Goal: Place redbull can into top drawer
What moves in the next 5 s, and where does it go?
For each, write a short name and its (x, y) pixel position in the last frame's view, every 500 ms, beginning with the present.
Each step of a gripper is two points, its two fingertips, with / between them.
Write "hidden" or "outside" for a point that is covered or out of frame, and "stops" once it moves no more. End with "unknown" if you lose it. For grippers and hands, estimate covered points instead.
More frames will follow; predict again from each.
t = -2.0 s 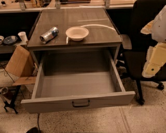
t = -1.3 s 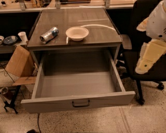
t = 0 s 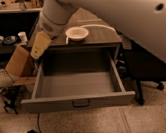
robot gripper: (34, 57)/(44, 20) (31, 56)/(41, 20) (29, 54)/(40, 20) (28, 51)/(40, 20) (31, 47)/(45, 21) (34, 43)/(50, 22) (31, 37)/(50, 20) (31, 37)/(52, 21) (31, 37)/(54, 24) (31, 38)/(55, 27) (32, 41)/(54, 31)

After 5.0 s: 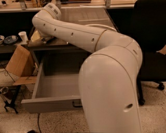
silver and blue Red Bull can: (49, 35) (49, 35) (50, 33) (51, 32) hidden hidden (67, 7) (70, 14) (73, 21) (72, 37) (77, 54)
robot gripper: (32, 41)/(54, 31) (34, 42)/(54, 33) (40, 40)/(54, 33) (47, 34)/(57, 29) (53, 22)/(63, 18) (61, 17)/(70, 11) (65, 18)/(72, 10) (68, 23)/(74, 15) (71, 29)/(75, 19) (72, 45)/(76, 35) (78, 61)/(81, 51)

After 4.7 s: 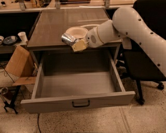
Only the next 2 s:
silver and blue Red Bull can: (73, 43) (79, 60) (83, 74) (85, 83) (85, 88)
robot gripper: (74, 50)/(77, 40) (81, 67)/(83, 57) (85, 79)/(86, 70) (86, 86)/(87, 79) (85, 89)/(86, 82)

